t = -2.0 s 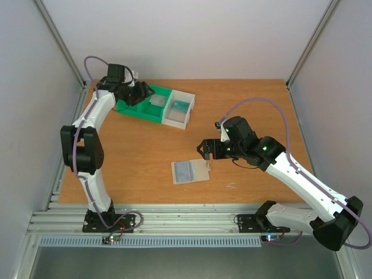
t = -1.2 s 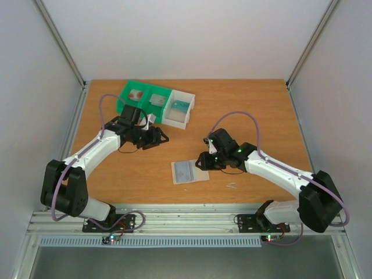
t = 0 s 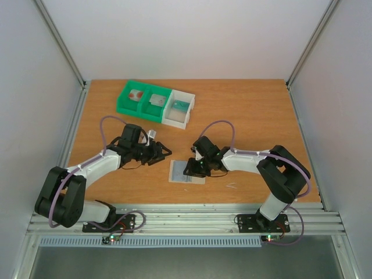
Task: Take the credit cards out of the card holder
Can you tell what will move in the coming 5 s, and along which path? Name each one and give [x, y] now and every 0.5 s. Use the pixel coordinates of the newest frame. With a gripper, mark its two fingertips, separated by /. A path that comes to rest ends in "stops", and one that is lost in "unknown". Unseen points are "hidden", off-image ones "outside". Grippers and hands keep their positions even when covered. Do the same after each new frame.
robot's left gripper: [165, 157]/[171, 153] [166, 160]/[173, 155] [172, 161]/[178, 155] [172, 164]/[179, 158] [181, 167]/[187, 162] [179, 165]/[186, 160] [178, 166]/[185, 161] [174, 166]/[182, 163] [178, 170]/[186, 166] [180, 171]/[187, 166] [185, 169]/[190, 164]
robot's right gripper: [184, 173]/[189, 174] [186, 174]/[189, 174] [187, 174]/[188, 174] [187, 174]/[188, 174] [187, 174]/[188, 174] [187, 173]/[189, 173] [188, 173]/[189, 173] [189, 173]/[190, 173] [189, 173]/[190, 173] [192, 174]/[194, 174] [193, 174]/[197, 174]

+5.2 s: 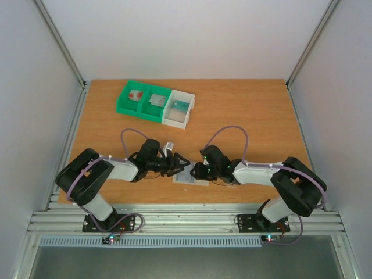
robot's left gripper: [184, 168]/[190, 163] [179, 165]/[188, 159] [180, 162]/[190, 158] [182, 160]/[192, 156] [185, 164]/[193, 159] [189, 166]/[197, 161] [195, 169]/[203, 164] [197, 167]/[205, 161] [180, 163]/[188, 158] [171, 173]/[177, 170] [174, 171]/[176, 170]
robot's right gripper: [191, 173]/[195, 173] [192, 172]/[193, 172] [192, 172]/[193, 172] [192, 172]/[193, 172] [191, 171]/[193, 171] [192, 170]/[197, 170] [203, 169]/[210, 169] [206, 171]/[213, 171] [201, 172]/[207, 173] [194, 173]/[198, 174] [192, 173]/[196, 174]

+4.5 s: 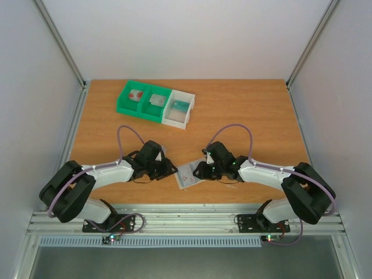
white card with red pattern: [187, 175] [187, 174] [187, 174] [187, 174] [188, 173] [189, 173] [190, 173] [193, 172] [196, 171] [201, 171] [199, 170]
robot's left gripper: [171, 173]/[177, 170] [174, 171]/[176, 170] [173, 168]/[176, 167] [177, 170]/[180, 169] [177, 170]/[180, 169] [177, 170]/[179, 169] [177, 170]/[179, 169] [179, 168]/[182, 168] [180, 168]/[182, 168] [179, 168]/[183, 168] [183, 165]/[190, 164]
robot's right gripper: [194, 173]/[198, 174] [192, 174]/[196, 174] [192, 173]/[194, 173] [193, 173]/[194, 173] [195, 172]/[197, 172] [192, 172]/[194, 172] [195, 171]/[195, 172] [199, 171]/[199, 171] [201, 169]/[201, 169] stops

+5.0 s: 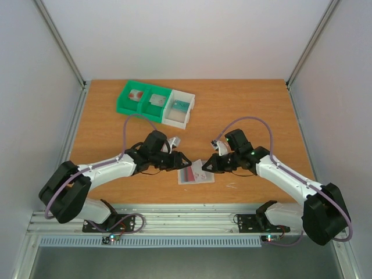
white card with red pattern: [199, 170] [193, 174] [191, 173] [185, 159] [166, 133] [143, 113] [147, 103] [153, 97] [157, 94] stops
robot's left gripper: [184, 165]/[191, 164] [189, 168]/[191, 167] [188, 166]/[188, 166] [180, 153]/[180, 153] [162, 127]/[162, 127] [139, 108]/[139, 108] [143, 95]/[143, 95] [150, 90]/[150, 90] [154, 88]/[154, 88] stops
robot's right gripper: [203, 168]/[203, 168] [198, 171]/[198, 171] [197, 170]/[200, 171] [195, 166]/[207, 169] [196, 162]/[208, 164] [195, 159]/[207, 161] [193, 154]/[206, 157] [192, 151]/[206, 154] stops

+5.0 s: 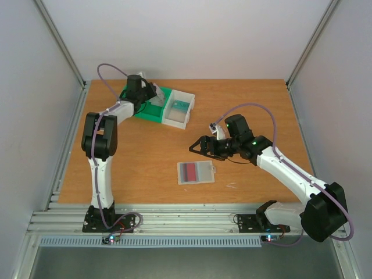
robot's left gripper: [155, 88]/[155, 88] [155, 90]/[155, 90] [155, 90]/[156, 89] [155, 87]/[157, 87] [154, 88]/[158, 86] [145, 85]/[156, 80] [144, 117]/[159, 110] [163, 149]/[176, 145] [170, 158]/[181, 152] [165, 161]/[178, 154] [168, 164]/[177, 157]
robot's right gripper: [190, 149]/[204, 153] [190, 149]/[203, 154] [189, 147]/[203, 152] [189, 146]/[203, 151] [190, 145]/[204, 149] [194, 149]/[211, 153] [199, 155]/[211, 157] [201, 163]/[207, 165] [197, 168]/[203, 170] [194, 173]/[199, 174] [191, 175]/[195, 175]

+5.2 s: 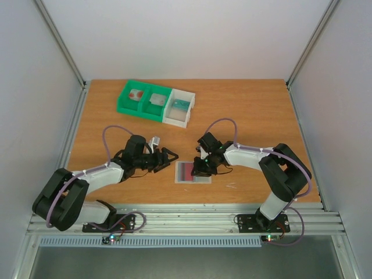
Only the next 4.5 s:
robot's left gripper: [170, 163]/[178, 157] [170, 163]/[177, 157] [173, 163]/[180, 156] [177, 164]/[183, 157] [180, 167]/[186, 161] [180, 167]/[187, 160] [179, 167]/[186, 161] [179, 167]/[186, 161] [180, 167]/[188, 161] [179, 164]/[187, 158]

